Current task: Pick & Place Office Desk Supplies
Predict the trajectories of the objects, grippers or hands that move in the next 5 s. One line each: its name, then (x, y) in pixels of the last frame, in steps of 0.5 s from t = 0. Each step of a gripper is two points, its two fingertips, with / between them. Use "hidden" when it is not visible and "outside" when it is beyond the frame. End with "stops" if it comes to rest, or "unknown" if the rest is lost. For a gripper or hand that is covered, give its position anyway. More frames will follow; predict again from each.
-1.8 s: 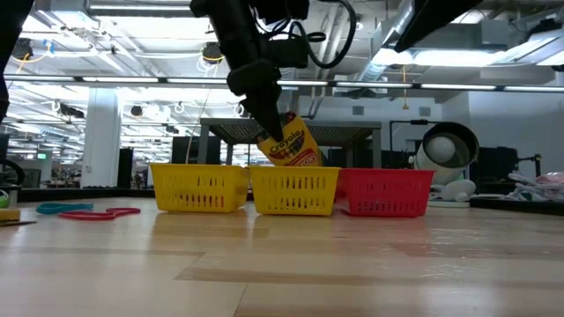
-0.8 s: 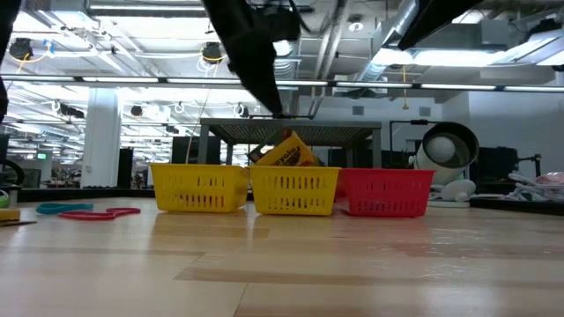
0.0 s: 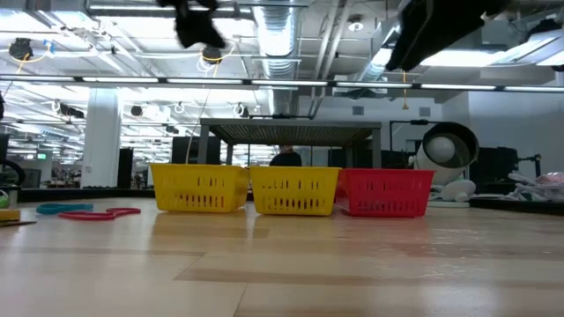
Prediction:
blue-handled scissors: (63, 209) (63, 209) (63, 209) (63, 209) (63, 209) (63, 209) (62, 204) (81, 138) (131, 56) (207, 28) (245, 24)
robot's left gripper: (225, 44)/(218, 9) (120, 83)/(115, 48) (81, 165)/(93, 161) (57, 197)/(72, 197) (48, 213)/(59, 216) (59, 208)/(61, 208) (58, 207)/(58, 207) (73, 151)/(73, 151) (149, 30)/(149, 30) (208, 31)/(208, 31) (251, 18)/(251, 18)
robot's right gripper: (404, 69)/(389, 69) (370, 49)/(353, 57) (356, 46)/(344, 58) (347, 38)/(339, 57) (344, 26)/(337, 50) (344, 26)/(336, 49) (343, 26)/(336, 49) (343, 26)/(336, 49) outside/(306, 13) (246, 4)/(259, 44) outside/(250, 33)

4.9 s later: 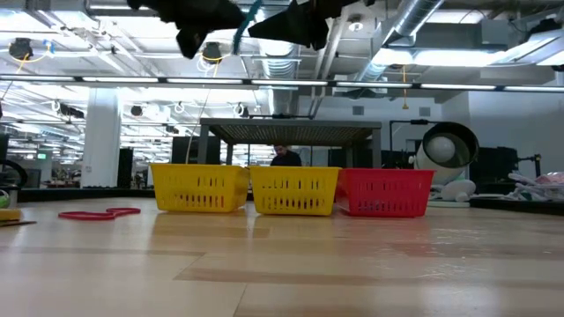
blue-handled scissors: (245, 25) (244, 23) (244, 21) (243, 19) (238, 22) (240, 18) (255, 30) (302, 75) (363, 131) (368, 168) (371, 181)
robot's left gripper: (246, 21)/(246, 21) (252, 15)/(252, 15) (253, 14)/(253, 14) (253, 13)/(253, 13) (256, 1)/outside (258, 10)/outside outside (234, 6)/outside (232, 11)/outside (228, 20)/outside (227, 21)/outside
robot's right gripper: outside/(250, 32) (238, 1)/(249, 30) (244, 17)/(244, 18) (243, 15)/(243, 15) (243, 15)/(243, 15) (243, 15)/(243, 15) (255, 14)/(255, 14) (315, 64)/(315, 64) (368, 126)/(368, 126) (373, 173)/(373, 173) (383, 184)/(382, 183)

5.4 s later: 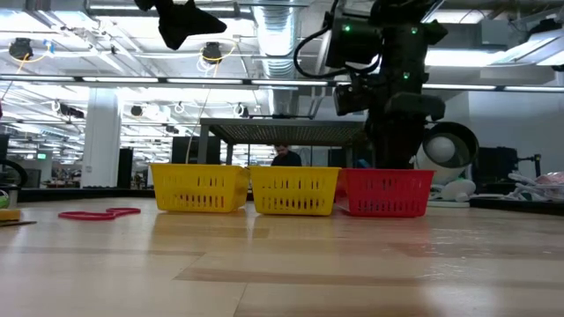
blue-handled scissors: (372, 183) (377, 201) stops
robot's left gripper: (225, 26)/outside (222, 31)/outside (182, 67)/(168, 26) (53, 88)/(19, 33) outside outside outside outside outside outside outside
robot's right gripper: (387, 184)/(379, 182) (378, 146)/(371, 146) (328, 14)/(319, 37) (327, 18)/(313, 46) outside/(296, 9) outside outside stops

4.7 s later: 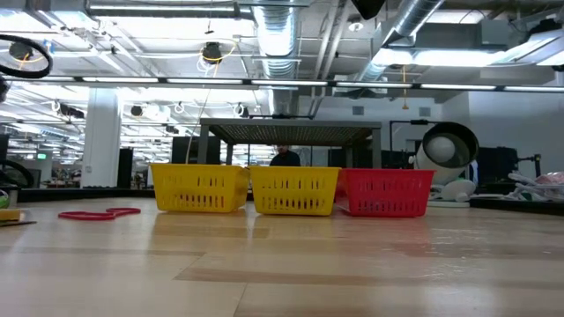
orange coil keychain: hidden hidden hidden (157, 2) (205, 2) (221, 1) (218, 0) (217, 4) (222, 56) (218, 88) (213, 121)
robot's right gripper: outside outside outside outside outside outside outside outside (214, 51)/(214, 52) (204, 102)/(204, 103) (193, 138)/(193, 138)

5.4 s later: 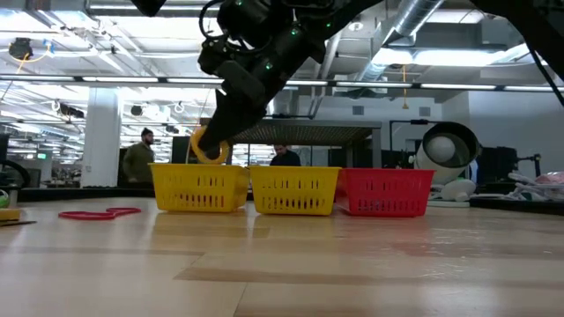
orange coil keychain: (210, 146) (199, 187) (199, 202) stops
robot's left gripper: outside outside outside (114, 34)/outside (36, 105)/(12, 77) (4, 151)/(16, 136) outside outside outside outside outside
robot's right gripper: (202, 146)/(203, 146) (202, 145)/(205, 146) (213, 75)/(215, 81) (254, 29)/(249, 41) (283, 9)/(275, 26) (286, 15)/(278, 33) (289, 14)/(279, 34) (286, 10)/(276, 31) (288, 3)/(278, 26) stops

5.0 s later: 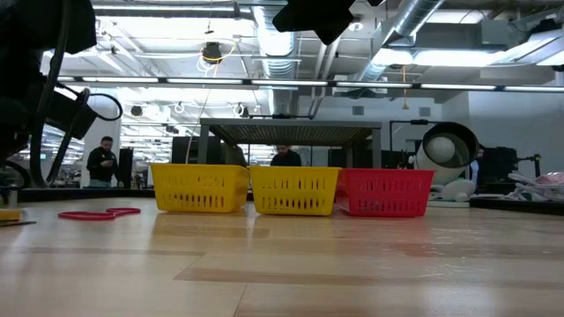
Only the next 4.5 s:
green coil keychain: hidden (27, 157) (102, 32) (136, 12) (156, 11) (160, 12) (141, 10) (97, 137) (78, 223) (78, 223)
robot's left gripper: outside (29, 136)/(29, 136) (91, 0)/outside outside outside outside outside outside outside outside
robot's right gripper: (288, 3)/(277, 26) (288, 3)/(277, 26) outside outside/(187, 7) outside/(165, 9) (172, 10)/(173, 26) outside outside/(168, 6) outside/(169, 12) (207, 23)/(205, 39)

